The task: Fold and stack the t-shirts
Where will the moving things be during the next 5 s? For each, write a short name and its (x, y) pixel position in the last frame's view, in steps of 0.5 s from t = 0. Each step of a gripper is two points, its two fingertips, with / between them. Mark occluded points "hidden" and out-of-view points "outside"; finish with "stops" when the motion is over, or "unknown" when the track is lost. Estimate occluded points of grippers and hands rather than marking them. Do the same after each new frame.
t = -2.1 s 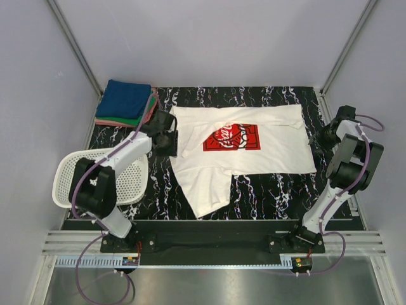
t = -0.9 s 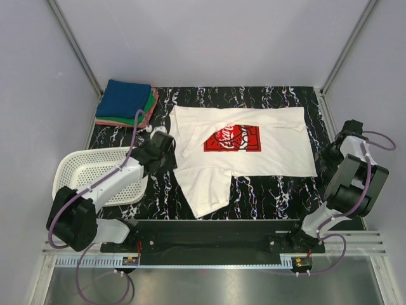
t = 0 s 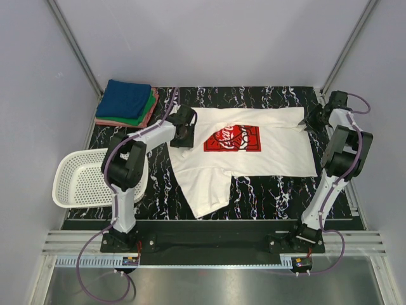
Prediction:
robot's left gripper: (179, 147)/(189, 147) (183, 147)/(186, 147) (184, 141)/(184, 141) (185, 140)/(185, 140) (185, 139)/(185, 139) (185, 139)/(185, 139) (183, 134)/(183, 134) (163, 104)/(163, 104) (171, 99)/(177, 99) (186, 120)/(193, 120) (184, 132)/(191, 133)
robot's right gripper: (300, 124)/(305, 129) (299, 126)/(304, 128) (304, 124)/(307, 126) (307, 116)/(309, 122) (301, 125)/(302, 130) (301, 122)/(302, 128) (303, 120)/(303, 120) (308, 96)/(308, 96) (303, 90)/(303, 90) (298, 97)/(298, 97) (297, 96)/(297, 96)

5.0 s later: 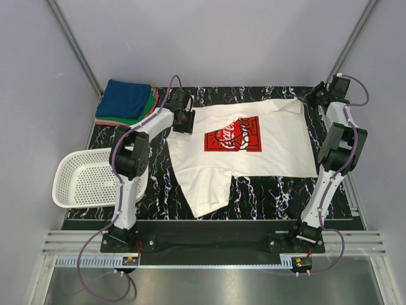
white t-shirt with red Coca-Cola print: (235, 147) (235, 147) (236, 146) (237, 143) (235, 140) (233, 139) (233, 136) (234, 142) (234, 147) stops
robot's left gripper: (184, 132)/(191, 133) (182, 133)/(189, 134) (187, 134)/(187, 134) (180, 101)/(180, 101) (168, 84)/(168, 84) (171, 71)/(171, 71) (175, 56)/(175, 56) (181, 79)/(181, 79) (179, 91)/(179, 91) (177, 119)/(177, 119) (181, 133)/(181, 133)
robot's right gripper: (297, 96)/(297, 96) (297, 96)/(297, 96) (297, 97)/(297, 97) (304, 75)/(304, 75) (302, 86)/(302, 86) (301, 89)/(301, 89) (303, 88)/(303, 88) (306, 96)/(306, 96) (305, 109)/(305, 109) (306, 122)/(306, 122) (306, 129)/(306, 129)

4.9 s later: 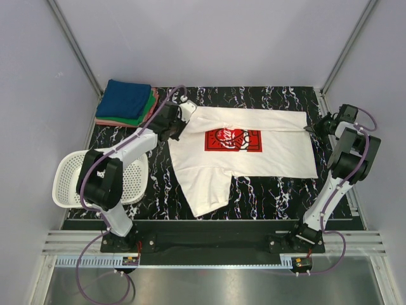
robot's left gripper: (179, 131)/(179, 131) (179, 144)/(183, 147) (172, 137)/(179, 139) (170, 166)/(174, 167) (177, 113)/(187, 115) (191, 124)/(199, 128) (196, 123)/(202, 125) (206, 126)/(206, 126) (211, 142)/(212, 143) (192, 129)/(199, 132) (173, 122)/(181, 122)
robot's right gripper: (306, 129)/(306, 129) (306, 132)/(308, 134) (309, 135)/(310, 136) (312, 143)/(312, 144) (291, 117)/(297, 122) (279, 111)/(287, 118) (278, 109)/(287, 115) (278, 109)/(287, 115) (278, 109)/(287, 115) (278, 111)/(286, 117) (262, 121)/(270, 127)

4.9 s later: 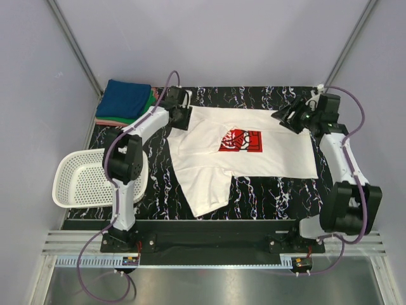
robot's left gripper: (178, 127)/(186, 129) (174, 115)/(182, 115) (177, 118)/(182, 118) (181, 120)/(184, 120) (182, 121)/(183, 120) (175, 122)/(182, 121) (178, 118)/(183, 117) (180, 124)/(184, 123) (179, 124)/(183, 123) (176, 124)/(182, 123) (175, 139)/(182, 138)
robot's right gripper: (272, 115)/(280, 122) (225, 141)/(234, 146) (221, 146)/(228, 150) (218, 147)/(225, 151) (216, 145)/(223, 149) (216, 146)/(222, 149) (216, 147)/(221, 150) (219, 149)/(219, 149) (223, 151)/(223, 151) stops

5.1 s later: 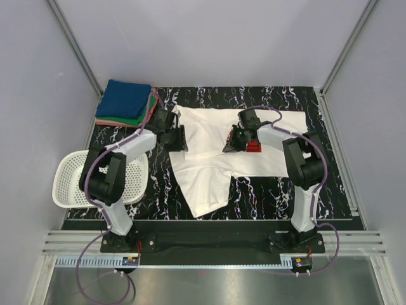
robot's left gripper: (180, 150)/(187, 149) (183, 150)/(190, 148) (185, 153)/(190, 152) (187, 154)/(187, 154) (187, 150)/(187, 150) (188, 156)/(188, 156) (188, 159)/(190, 159) (183, 128)/(187, 128) (177, 128)/(180, 128) (177, 124)/(180, 123) (176, 118)/(182, 116)
robot's right gripper: (224, 151)/(224, 151) (224, 152)/(224, 152) (224, 153)/(224, 153) (224, 151)/(224, 151) (224, 147)/(224, 147) (225, 150)/(225, 150) (226, 151)/(226, 152) (244, 140)/(244, 140) (282, 125)/(282, 125) (293, 124)/(293, 124) (292, 118)/(297, 122)

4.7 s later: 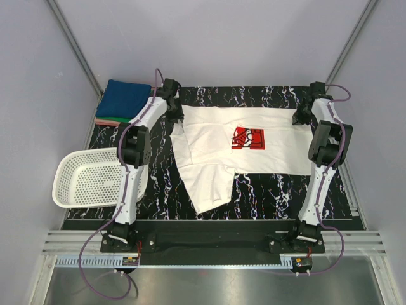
robot's left gripper: (178, 122)/(182, 121) (178, 107)/(186, 107) (185, 186)/(193, 188) (183, 202)/(192, 203) (189, 206)/(198, 206) (189, 205)/(189, 205) (189, 209)/(194, 209) (215, 208)/(222, 215) (214, 205)/(220, 213) (202, 206)/(207, 216) (213, 208)/(217, 218)
robot's right gripper: (293, 123)/(294, 123) (288, 118)/(297, 128) (249, 174)/(259, 179) (230, 196)/(241, 198) (227, 193)/(237, 196) (237, 198)/(237, 198) (239, 198)/(245, 200) (262, 160)/(268, 165) (274, 150)/(279, 156) stops

